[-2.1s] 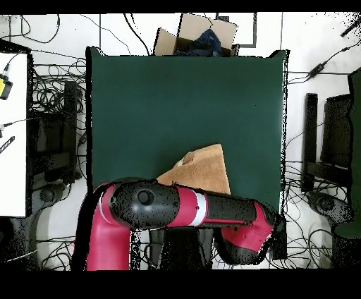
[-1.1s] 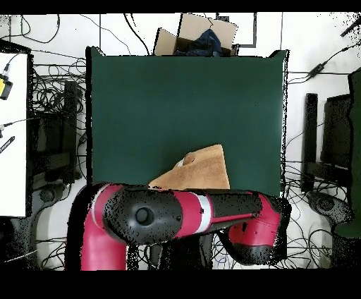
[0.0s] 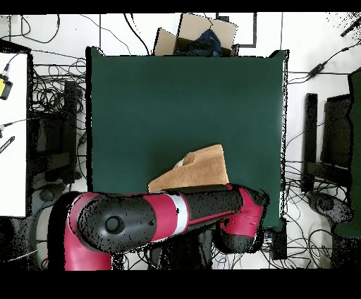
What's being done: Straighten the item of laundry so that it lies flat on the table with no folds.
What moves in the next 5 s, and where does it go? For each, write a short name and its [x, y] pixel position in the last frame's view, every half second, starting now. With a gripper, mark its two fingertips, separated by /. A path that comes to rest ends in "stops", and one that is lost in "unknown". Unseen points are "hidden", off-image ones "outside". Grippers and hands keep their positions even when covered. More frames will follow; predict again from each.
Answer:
tan towel: [195, 183] [195, 183] [196, 184] [197, 186] [198, 187] [200, 188] [204, 190] [208, 191] [212, 191] stops
gripper: [214, 197]/[220, 189] [225, 199]/[230, 192] [227, 203]/[230, 195] [227, 203]/[229, 195] [228, 203]/[229, 195] [232, 202]/[231, 194] [242, 199]/[239, 191] [249, 196]/[244, 189] [252, 193]/[247, 186] [257, 186]/[252, 179] [264, 178]/[258, 172]

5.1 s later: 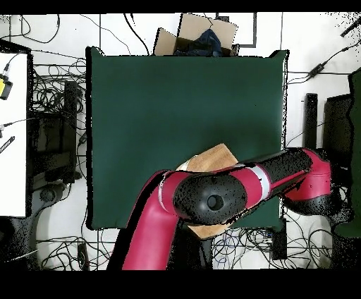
gripper: [265, 176]/[259, 170] [254, 177]/[247, 171] [229, 180]/[222, 172] [221, 194]/[219, 182] [221, 209]/[222, 198] [240, 214]/[244, 204] [239, 218]/[242, 209] [241, 218]/[243, 209] [241, 218]/[243, 209] [242, 218]/[241, 209] [242, 218]/[238, 211]

